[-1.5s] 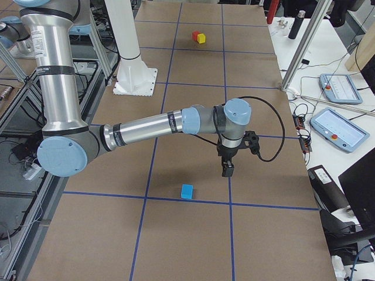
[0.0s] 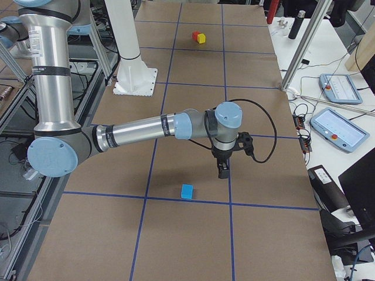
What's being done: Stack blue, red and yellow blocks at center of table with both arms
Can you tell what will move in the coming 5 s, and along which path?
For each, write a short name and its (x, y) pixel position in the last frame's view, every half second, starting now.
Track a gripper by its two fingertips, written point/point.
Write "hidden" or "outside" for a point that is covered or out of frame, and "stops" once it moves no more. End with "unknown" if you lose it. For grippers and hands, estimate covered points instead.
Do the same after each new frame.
blue block: (187, 191) (187, 191) (187, 191) (187, 191) (187, 191) (187, 191) (187, 191) (188, 190) (197, 176) (212, 144) (213, 121)
robot's right gripper: (216, 159)/(220, 177) (204, 165)/(206, 184) (197, 169)/(197, 188) (191, 174)/(190, 193) (193, 179)/(191, 197) (192, 184)/(191, 201) (186, 184)/(184, 202) (185, 185)/(183, 201) (189, 177)/(189, 187) (213, 136)/(213, 145) (221, 97)/(223, 103)

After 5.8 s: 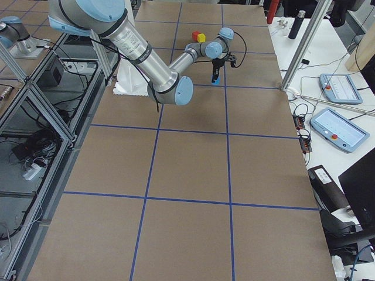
robot's left gripper: outside/(218, 1) outside/(218, 1) outside/(218, 1) outside/(219, 1) (216, 1)/(214, 6) (208, 14)/(203, 18) (203, 22)/(197, 26) (200, 28)/(194, 32) (199, 30)/(192, 34) (198, 33)/(192, 37) (198, 34)/(191, 38)
robot's right gripper: (213, 77)/(213, 82) (210, 77)/(210, 81) (209, 76)/(208, 82) (216, 68)/(215, 77) (231, 81)/(233, 92) (237, 106)/(242, 118) (237, 112)/(241, 125) (236, 113)/(240, 126) stops

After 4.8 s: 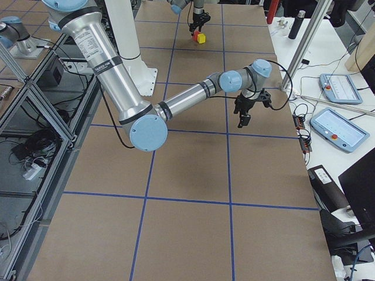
red block: (196, 36) (196, 36) (198, 35) (202, 32) (206, 29) (209, 34) (210, 54) (212, 70) (212, 73) stops
robot's left gripper: (198, 34)/(191, 38) (198, 35)/(191, 39) (197, 36)/(191, 39) (194, 33)/(190, 35) (197, 25)/(194, 28) (210, 30)/(209, 34) (216, 56)/(216, 60) (209, 71)/(210, 75) (209, 74)/(209, 79) stops

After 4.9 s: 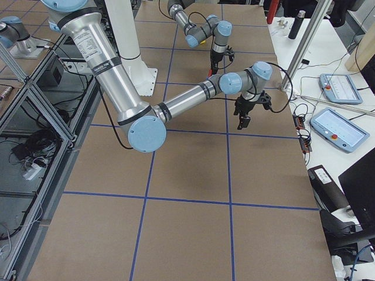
robot's left gripper: (210, 74)/(210, 79) (211, 73)/(211, 79) (210, 66)/(210, 73) (208, 40)/(208, 47) (208, 25)/(207, 32) (205, 29)/(207, 35) (203, 34)/(205, 40) (200, 36)/(203, 42) stops

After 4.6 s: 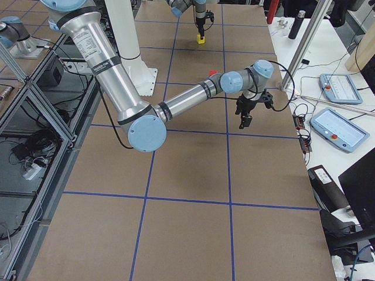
yellow block: (200, 39) (200, 36) (200, 34) (202, 34) (211, 41) (219, 49) (220, 58) (219, 67) (217, 67) (215, 68) (213, 68)
robot's left gripper: (198, 35)/(200, 41) (198, 36)/(200, 42) (198, 39)/(199, 42) (199, 30)/(199, 33) (210, 30)/(211, 34) (219, 48)/(220, 52) (219, 60)/(221, 65) (216, 66)/(217, 70) (215, 65)/(216, 70) (213, 66)/(214, 71) (211, 67)/(212, 72)
robot's right gripper: (237, 115)/(241, 128) (237, 115)/(241, 128) (237, 114)/(241, 127) (237, 113)/(241, 127) (238, 113)/(242, 126) (240, 113)/(244, 127) (244, 125)/(249, 140) (251, 138)/(254, 155) (250, 136)/(250, 154) stops

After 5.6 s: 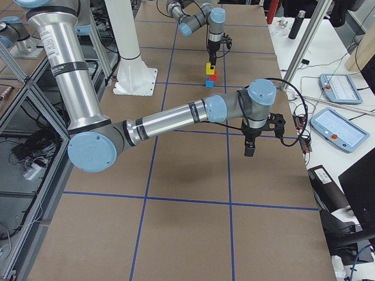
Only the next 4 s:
robot's left gripper: (210, 64)/(211, 70) (209, 60)/(210, 67) (211, 35)/(210, 41) (217, 7)/(216, 14) outside outside stops
robot's right gripper: (247, 136)/(247, 154) (247, 136)/(247, 154) (243, 142)/(243, 161) (229, 157)/(230, 177) (220, 162)/(220, 182) (217, 167)/(216, 188) (216, 168)/(215, 190) (216, 170)/(214, 192) (213, 174)/(210, 196)

